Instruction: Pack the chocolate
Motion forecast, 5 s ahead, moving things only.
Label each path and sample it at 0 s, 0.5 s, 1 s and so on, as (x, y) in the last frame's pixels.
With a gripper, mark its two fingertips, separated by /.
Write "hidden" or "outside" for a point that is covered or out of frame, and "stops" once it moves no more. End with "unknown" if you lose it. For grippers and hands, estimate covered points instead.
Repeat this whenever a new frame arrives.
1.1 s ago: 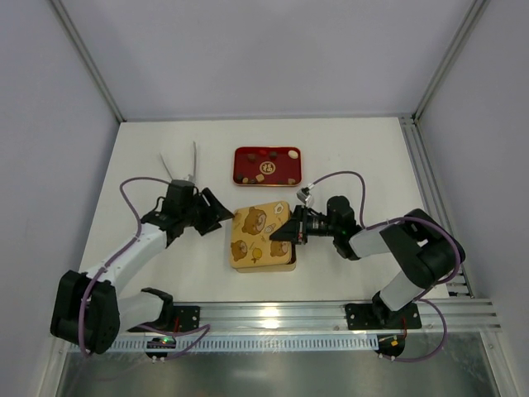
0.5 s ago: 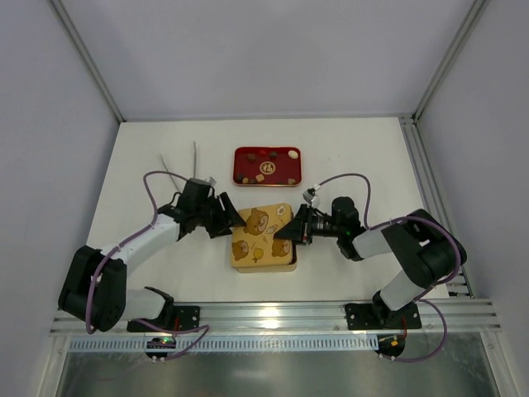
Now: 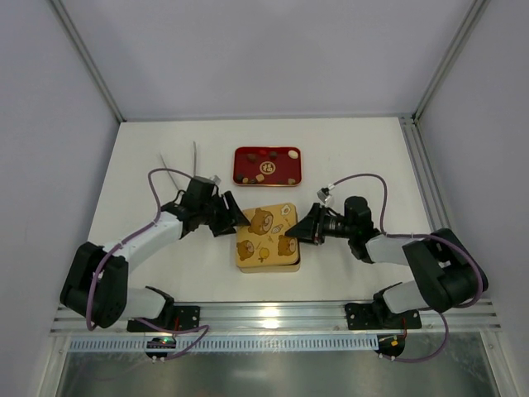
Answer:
robot's left gripper: (236, 230)/(249, 223) (241, 228)/(253, 222) (244, 228)/(257, 222) (241, 222)/(257, 215) (230, 231)/(245, 224) (233, 234)/(249, 228) (241, 234)/(256, 228) (244, 235)/(259, 229) (244, 237)/(257, 232) (240, 233)/(256, 228) (222, 201)/(244, 196)
robot's right gripper: (286, 233)/(288, 236) (297, 234)/(302, 238) (303, 235)/(312, 239) (304, 235)/(315, 239) (299, 233)/(311, 235) (296, 232)/(309, 235) (292, 235)/(306, 237) (292, 237)/(304, 239) (291, 234)/(302, 237) (292, 231)/(306, 234) (296, 201)/(320, 203)

